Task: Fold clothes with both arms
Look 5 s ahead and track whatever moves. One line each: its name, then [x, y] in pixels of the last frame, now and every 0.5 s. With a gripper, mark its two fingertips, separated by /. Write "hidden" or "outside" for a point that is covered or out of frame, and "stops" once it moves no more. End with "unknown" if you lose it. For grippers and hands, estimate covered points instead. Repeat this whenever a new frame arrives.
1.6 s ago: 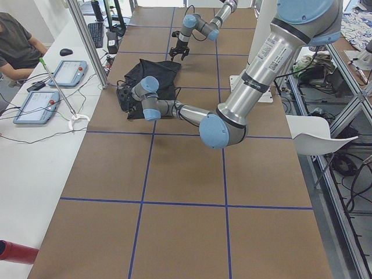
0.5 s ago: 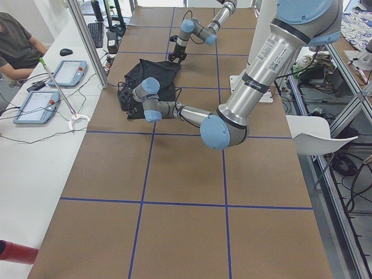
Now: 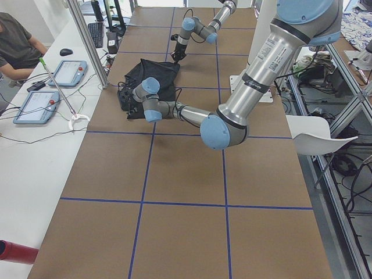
black garment: [152, 86] [166, 81] [180, 77] [188, 77] [188, 77] [188, 77] [188, 77] [187, 77] [180, 80] [173, 82] [166, 85]
robot's left gripper: [128, 112]/[124, 98] [128, 111]/[124, 97] [132, 104]/[128, 89] [145, 97]/[142, 83] [173, 98]/[168, 85] [183, 104]/[178, 93] [182, 105]/[178, 96] [177, 100]/[177, 99] [165, 99]/[165, 99] [137, 90]/[137, 89] [125, 81]/[125, 78]
robot's right gripper: [176, 64]/[176, 64] [184, 59]/[185, 59] [212, 58]/[213, 58] [232, 61]/[235, 58] [212, 56]/[223, 51] [189, 50]/[200, 47] [185, 50]/[195, 47] [183, 50]/[194, 47] [181, 48]/[190, 43] stops

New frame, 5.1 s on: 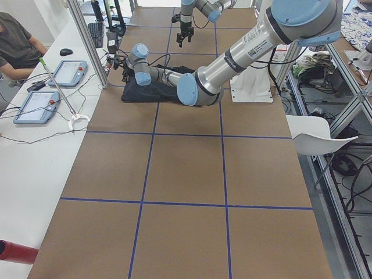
black garment: [164, 85] [164, 85] [164, 85] [164, 85] [164, 85] [164, 85] [167, 84] [169, 83] [171, 82] stops
robot's left gripper: [124, 81]/[124, 75] [134, 86]/[136, 73] [146, 95]/[147, 80] [148, 98]/[149, 84] stops
robot's right gripper: [182, 47]/[190, 42] [180, 50]/[187, 46] [191, 62]/[194, 57] [200, 70]/[199, 66] [199, 73]/[198, 69] [197, 76]/[196, 72] [197, 75]/[197, 74] [195, 69]/[195, 69] [205, 65]/[205, 65] [204, 66]/[204, 61] [187, 68]/[187, 60]

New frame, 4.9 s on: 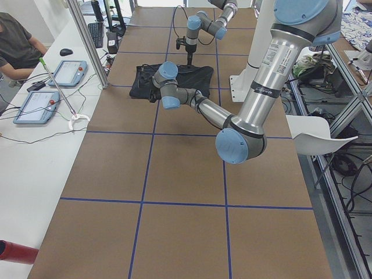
robot's right gripper: [189, 68]/[190, 60] [176, 73]/[176, 65] [174, 75]/[175, 69] [174, 73]/[174, 72] [171, 68]/[171, 68] [178, 63]/[178, 63] [178, 64]/[178, 60] [178, 63]/[181, 55] [186, 64]/[195, 60] [198, 66]/[208, 64] [202, 70]/[211, 67]

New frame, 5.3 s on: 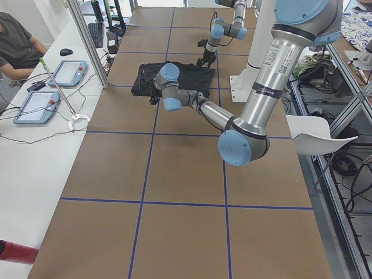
robot's left gripper: [151, 101]/[151, 86] [151, 101]/[152, 87] [151, 103]/[152, 88] [151, 103]/[152, 89] [152, 102]/[152, 87] [154, 97]/[152, 82] [170, 89]/[167, 74] [191, 96]/[186, 84] [204, 101]/[199, 90] [206, 101]/[202, 91] [206, 102]/[202, 93]
robot's right gripper: [200, 69]/[209, 66] [197, 70]/[206, 67] [197, 71]/[204, 68] [198, 71]/[203, 69] [198, 69]/[199, 69] stops

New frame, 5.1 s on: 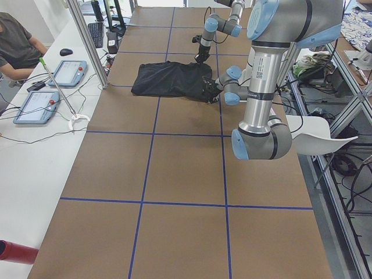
black garment: [173, 80] [173, 80] [176, 79] [179, 79] [180, 78] [174, 79] [168, 80] [163, 81] stops
robot's left gripper: [207, 102]/[203, 93] [206, 100]/[204, 95] [207, 91]/[207, 91] [217, 83]/[217, 83] [216, 71]/[216, 71] [189, 68]/[189, 67] [157, 76]/[157, 76] [138, 86]/[135, 77] [140, 82]/[136, 68] [140, 80]/[137, 66] [138, 90]/[136, 74]
robot's right gripper: [200, 66]/[200, 66] [199, 66]/[200, 66] [200, 65]/[200, 65] [202, 61]/[202, 61] [202, 55]/[203, 55] [184, 51]/[185, 51] [158, 58]/[158, 58] [140, 58]/[147, 56] [148, 59]/[157, 55] [169, 69]/[177, 63] [169, 75]/[170, 75]

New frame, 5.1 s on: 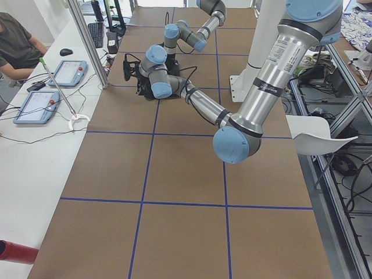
robot's left gripper: [137, 92]/[136, 77] [141, 104]/[140, 88] [144, 108]/[143, 92] [143, 109]/[144, 93] [142, 124]/[149, 110] [133, 151]/[146, 139] [129, 168]/[143, 155] [131, 173]/[144, 157] [135, 175]/[145, 158] [143, 176]/[152, 158] [144, 173]/[153, 156]
robot's right gripper: [168, 75]/[168, 75] [157, 75]/[157, 75] [143, 76]/[143, 76] [139, 68]/[139, 68] [153, 44]/[153, 44] [169, 19]/[169, 19] [179, 9]/[179, 7] [183, 6]/[184, 1] stops

